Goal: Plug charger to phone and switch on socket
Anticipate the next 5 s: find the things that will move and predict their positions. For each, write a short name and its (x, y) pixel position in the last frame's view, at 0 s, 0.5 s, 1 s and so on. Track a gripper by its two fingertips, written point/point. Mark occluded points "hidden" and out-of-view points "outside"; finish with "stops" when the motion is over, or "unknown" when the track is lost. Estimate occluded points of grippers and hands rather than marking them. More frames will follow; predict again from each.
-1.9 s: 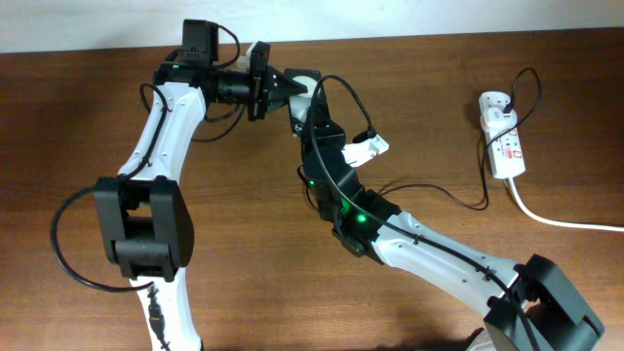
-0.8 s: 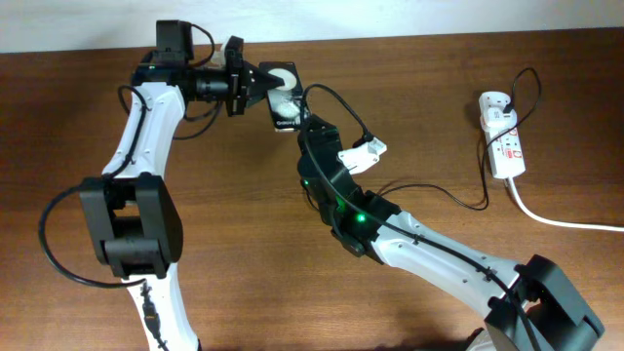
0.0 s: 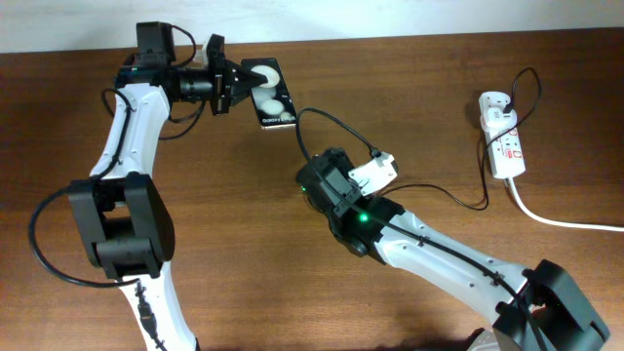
black Galaxy phone: (269, 93) (269, 93) (269, 93) (241, 92) (229, 110) (223, 123) (221, 128) stops
robot's left gripper: (265, 81)/(265, 80) (265, 81)/(265, 80) (265, 81)/(265, 80) (236, 80)/(236, 79) (227, 101)/(226, 100) (219, 112)/(219, 111) stops
robot's right gripper: (330, 151)/(347, 177) (317, 169)/(351, 185) (311, 207)/(350, 203) (322, 200)/(341, 197) (311, 171)/(328, 170) (295, 163)/(313, 163) (302, 162)/(314, 163) (306, 163)/(317, 164) (313, 167)/(313, 167) (333, 179)/(333, 179) (331, 180)/(331, 179)

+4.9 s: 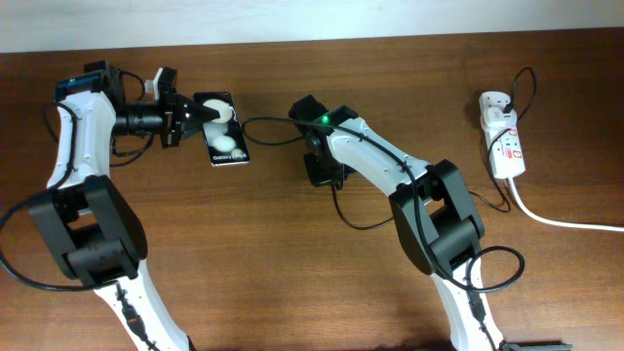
black Galaxy phone: (221, 129) (221, 129) (221, 129) (223, 130) (232, 131) (247, 126) (249, 111) (264, 110) (274, 112) (281, 114) (287, 115)
black charger cable: (445, 187) (443, 188) (441, 189) (438, 187) (439, 191) (422, 195) (413, 192) (408, 190) (410, 188) stops
robot's left gripper: (218, 116)/(219, 115) (218, 116)/(219, 115) (218, 116)/(219, 115) (220, 118)/(220, 117) (229, 119)/(229, 118) (246, 115)/(246, 114) (247, 95)/(247, 94) (258, 93)/(258, 93) (273, 96)/(273, 95) (274, 95)/(274, 95) (281, 97)/(281, 97)
robot's right gripper: (331, 178)/(332, 178) (327, 184)/(334, 182) (320, 177)/(321, 177) (328, 157)/(328, 157) (336, 205)/(337, 205) (304, 219)/(304, 219) (290, 202)/(290, 202) (283, 199)/(283, 199) (280, 195)/(280, 195) (293, 191)/(293, 191) (293, 185)/(293, 185)

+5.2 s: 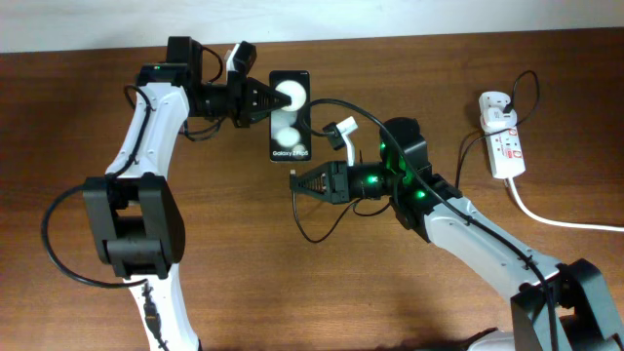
black Galaxy phone: (290, 116) (266, 108) (265, 108) (278, 112) (282, 113) (282, 113) (282, 112) (282, 112) (285, 114) stops
robot's left gripper: (290, 100)/(290, 99) (272, 94)/(272, 94) (261, 92)/(261, 91) (277, 96)/(277, 95) (282, 97)/(282, 97) (282, 97)/(282, 97) (281, 97)/(281, 96) (281, 97)/(281, 96) (283, 97)/(283, 97) stops
robot's right gripper: (293, 185)/(293, 185) (289, 181)/(289, 181) (280, 174)/(280, 174) (280, 175)/(280, 175) (283, 173)/(283, 173) (283, 173)/(283, 173) (287, 172)/(287, 172) stops

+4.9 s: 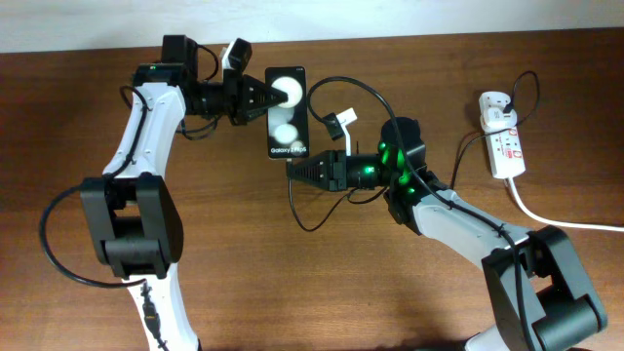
black Galaxy phone: (288, 112) (288, 111) (287, 119) (279, 147) (271, 174) (265, 184) stops
black charger cable: (410, 181) (412, 181) (411, 183) (406, 188) (401, 193) stops
robot's left gripper: (287, 98)/(287, 97) (288, 96)/(287, 96) (289, 99)/(289, 98) (278, 128)/(279, 127) (270, 165)/(271, 164) (264, 171)/(265, 171) (252, 177)/(266, 172) (238, 179)/(263, 171) (219, 154)/(252, 146) (171, 98)/(221, 93) (167, 96)/(218, 92)
robot's right gripper: (290, 171)/(290, 171) (293, 166)/(293, 166) (302, 153)/(308, 156) (304, 172)/(316, 177) (306, 176)/(319, 180) (306, 176)/(319, 179) (306, 176)/(320, 180) (307, 181)/(321, 184) (311, 186)/(322, 188) (351, 191)/(362, 190) (500, 145)/(500, 145)

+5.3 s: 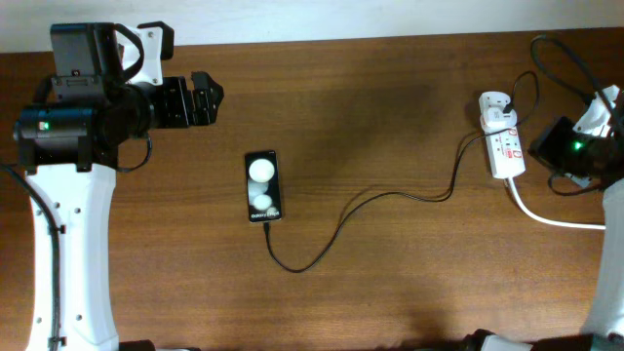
robot's right gripper: (533, 144)/(533, 144) (549, 119)/(549, 119) (540, 127)/(540, 127) (513, 129)/(513, 129) (509, 132)/(509, 132) (542, 126)/(542, 126) (486, 121)/(494, 121) (444, 165)/(500, 159) (446, 154)/(504, 143) (436, 209)/(489, 197) (424, 220)/(473, 209)

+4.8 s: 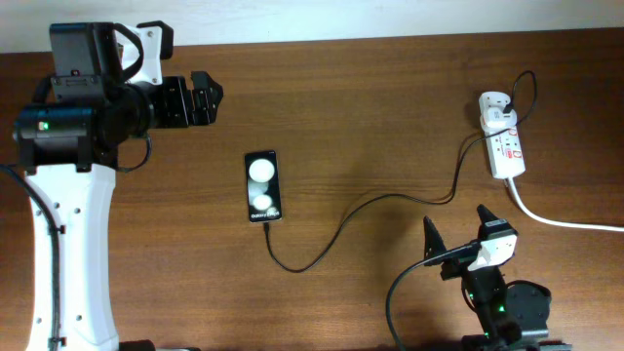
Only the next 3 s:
robot's left gripper: (166, 96)/(218, 92) (166, 96)/(218, 92) (166, 96)/(218, 92) (155, 111)/(209, 107) (169, 175)/(224, 189) (173, 218)/(225, 227) (171, 218)/(224, 226)

